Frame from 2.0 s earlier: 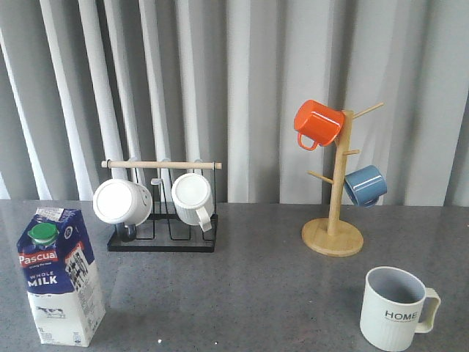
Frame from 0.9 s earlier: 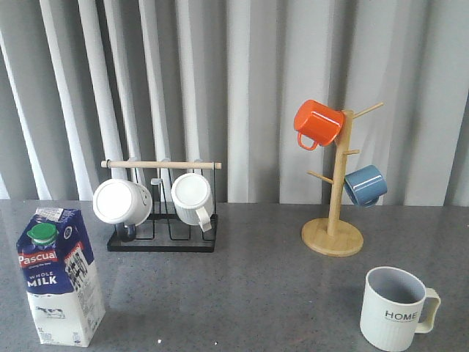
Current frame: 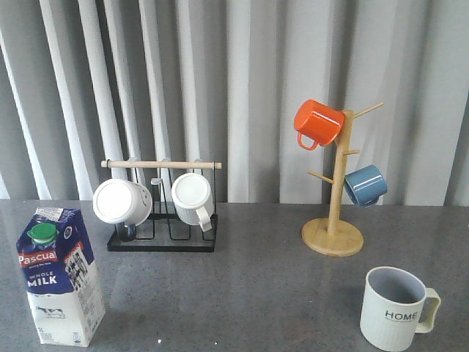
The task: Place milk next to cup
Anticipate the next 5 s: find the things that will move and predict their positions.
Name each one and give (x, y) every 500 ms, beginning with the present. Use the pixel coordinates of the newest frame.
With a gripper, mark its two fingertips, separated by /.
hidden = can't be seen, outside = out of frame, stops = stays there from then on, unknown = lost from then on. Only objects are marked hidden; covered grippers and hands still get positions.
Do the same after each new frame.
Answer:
white HOME mug: (396, 309) (396, 309) (396, 309) (396, 309) (396, 309) (396, 309) (396, 309) (399, 308) (380, 298) (308, 285) (279, 307)
robot's right gripper: outside outside outside outside outside outside (458, 328)/outside (455, 320)/outside (440, 308)/(442, 308) (353, 283)/(355, 283) (328, 315)/(330, 315)

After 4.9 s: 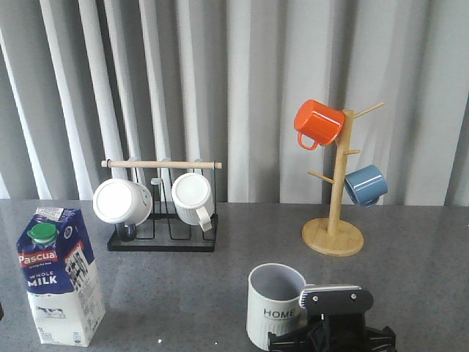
robot's left gripper: outside outside outside outside outside outside outside outside outside outside outside/(1, 265)
robot's right gripper: (327, 312)/(329, 312) (331, 316)/(333, 316) (327, 318)/(329, 318) (325, 318)/(331, 318) (327, 319)/(343, 318) (339, 338)/(355, 334) (438, 277)/(458, 273) outside stops

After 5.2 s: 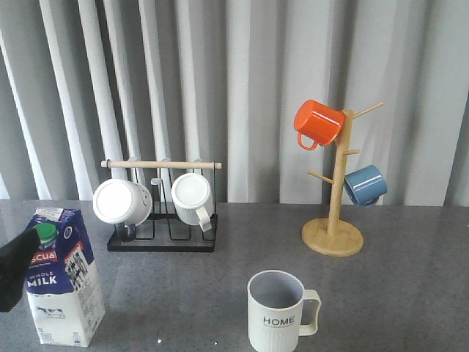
blue and white milk carton: (62, 277) (62, 277) (62, 277) (62, 277) (63, 275) (63, 262) (32, 245) (61, 249) (149, 244) (203, 276) (211, 276)
robot's left gripper: outside/(26, 231) (11, 227)/(63, 231) (22, 240)/(71, 240) (42, 251)/(83, 253) (49, 248)/(75, 249) (49, 242)/(75, 242) outside/(10, 185) outside/(12, 218) (123, 219)/(156, 213) (188, 253)/(218, 253) (197, 252)/(227, 251)

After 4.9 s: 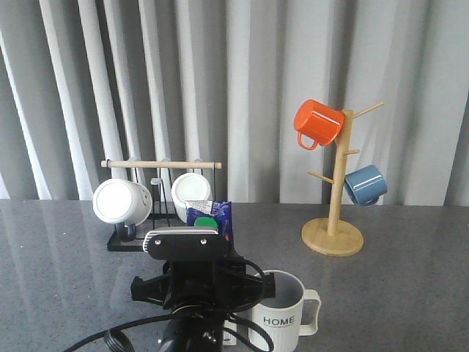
blue and white milk carton: (211, 274) (212, 285) (209, 284) stops
robot's left gripper: (196, 249)/(226, 248) (198, 261)/(227, 259) (195, 260)/(224, 259) (195, 260)/(224, 259) (195, 261)/(224, 259) (184, 267)/(235, 263) (172, 211)/(229, 208) (147, 132)/(151, 132) (166, 108)/(166, 108) (233, 198)/(233, 198) outside

